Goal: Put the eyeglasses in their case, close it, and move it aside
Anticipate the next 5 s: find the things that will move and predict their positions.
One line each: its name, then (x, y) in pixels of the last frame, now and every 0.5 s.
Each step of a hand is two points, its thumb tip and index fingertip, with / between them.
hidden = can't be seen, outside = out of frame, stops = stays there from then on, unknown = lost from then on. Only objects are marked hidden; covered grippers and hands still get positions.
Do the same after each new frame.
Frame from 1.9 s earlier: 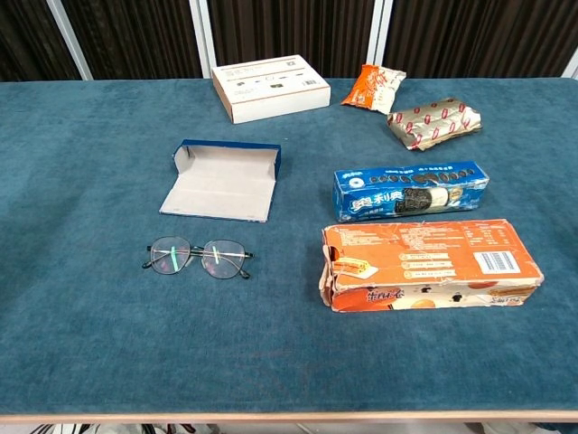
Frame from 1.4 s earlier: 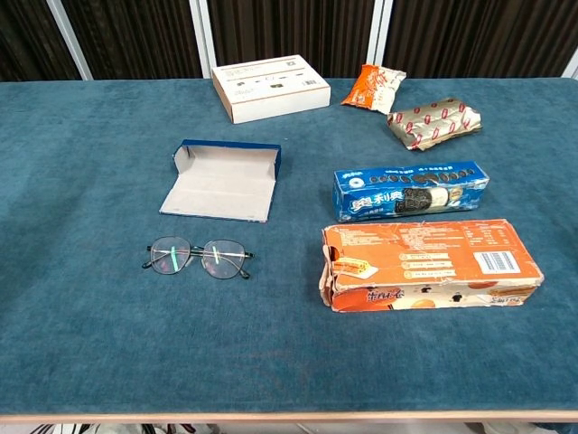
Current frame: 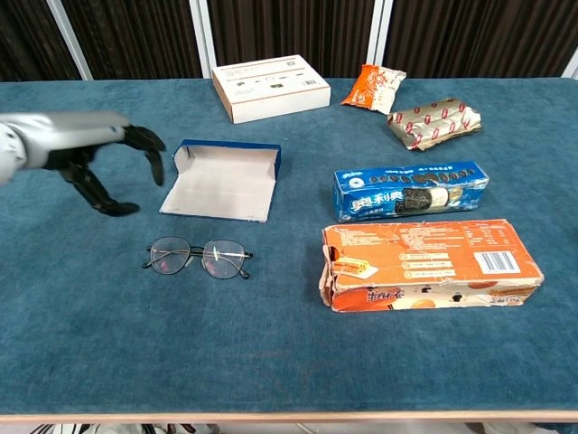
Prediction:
thin-framed eyeglasses: (198, 258) (198, 258) (198, 258) (198, 257) (198, 256) (197, 255) (195, 248) (196, 226) (202, 196) (208, 175) (210, 169)
robot hand: (136, 208)/(160, 184) (178, 233)/(190, 216) (190, 249)/(195, 238) (194, 251)/(196, 244) (197, 251)/(198, 246) (197, 251)/(199, 246) (194, 244)/(196, 239) (193, 222)/(194, 218) (198, 194)/(200, 189) (203, 174)/(205, 169) (206, 170)/(208, 164)

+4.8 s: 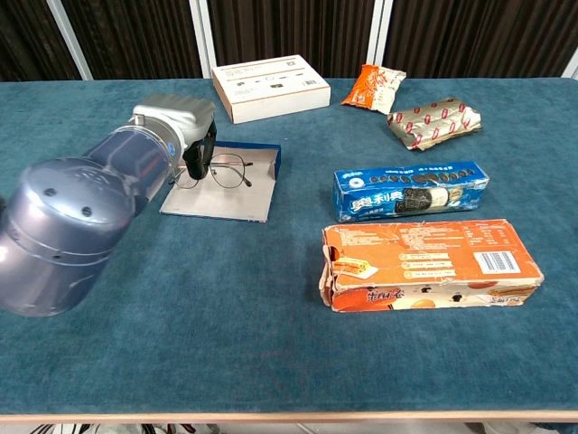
thin-framed eyeglasses: (209, 171) (213, 166) (223, 165) (225, 164) (226, 164) (229, 166) stops
robot hand: (204, 171)/(206, 165) (209, 168)/(211, 162) (220, 167)/(222, 160) (222, 166)/(225, 159) (224, 167)/(227, 159) (229, 168)/(231, 160) (230, 168)/(233, 158) (240, 165)/(243, 147) (239, 147)/(246, 128) (183, 155)/(205, 116) (187, 181)/(210, 146)

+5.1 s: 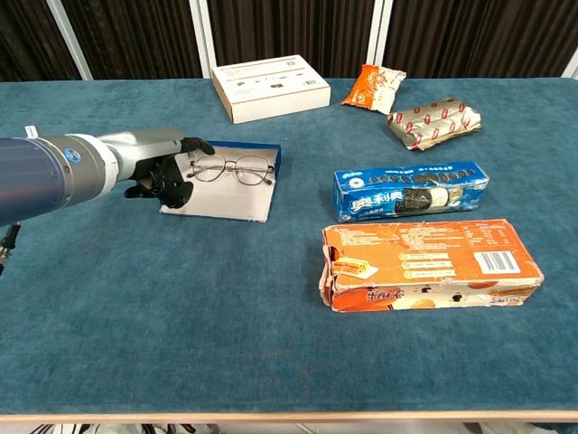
robot hand: (190, 187)/(212, 153) (195, 185)/(214, 150) (201, 189)/(218, 156) (205, 194)/(221, 162) (212, 196)/(228, 164) (218, 195)/(232, 164) (222, 191)/(235, 161) (221, 189)/(234, 159) (222, 187)/(234, 157) (221, 183)/(233, 153) (219, 182)/(235, 151)

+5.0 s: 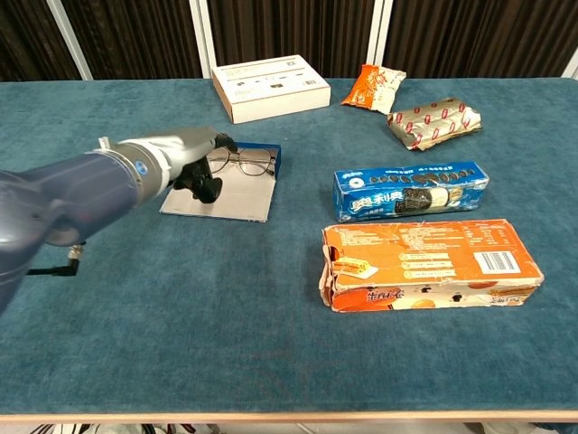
blue glasses case: (223, 180) (223, 180) (223, 180) (223, 180) (223, 180) (223, 180) (223, 180) (224, 178) (226, 175) (227, 170) (228, 163)
robot hand: (219, 182)/(235, 151) (185, 209)/(212, 143) (185, 216)/(219, 135) (197, 223)/(231, 145) (209, 225)/(240, 159) (216, 223)/(244, 164) (216, 221)/(241, 164) (218, 219)/(242, 164) (218, 213)/(242, 158) (219, 204)/(240, 152) (220, 189)/(237, 146)

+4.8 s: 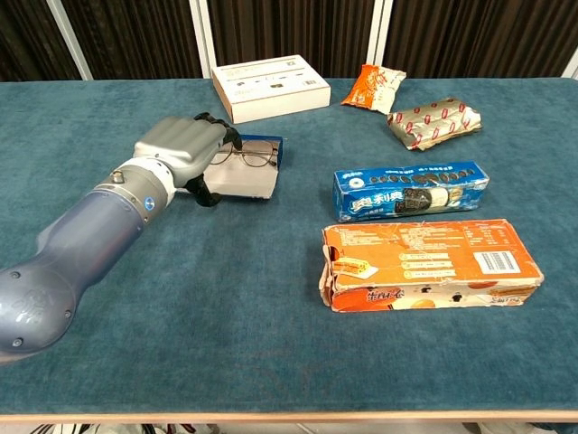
thin-framed eyeglasses: (236, 152) (237, 150) (238, 149) (238, 150) (238, 150) (232, 159) (206, 175) (196, 184) (192, 187) hidden hidden
blue glasses case: (228, 165) (230, 159) (230, 157) (230, 157) (230, 157) (225, 165) (196, 179) (187, 186) (184, 188) (186, 185) (183, 182)
robot hand: (219, 197)/(238, 148) (222, 177)/(234, 144) (218, 164)/(228, 137) (219, 172)/(225, 158) (210, 175)/(214, 168) (200, 177)/(203, 167) (158, 180)/(163, 171) (154, 185)/(159, 175) (166, 181)/(171, 170) (172, 175)/(175, 164) (169, 165)/(171, 155)

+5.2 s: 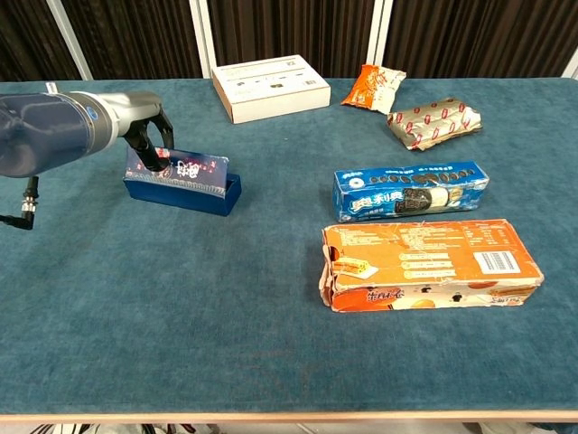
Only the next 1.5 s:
robot hand: (168, 162)/(170, 152) (172, 162)/(173, 152) (169, 156)/(177, 124) (145, 125)/(160, 77)

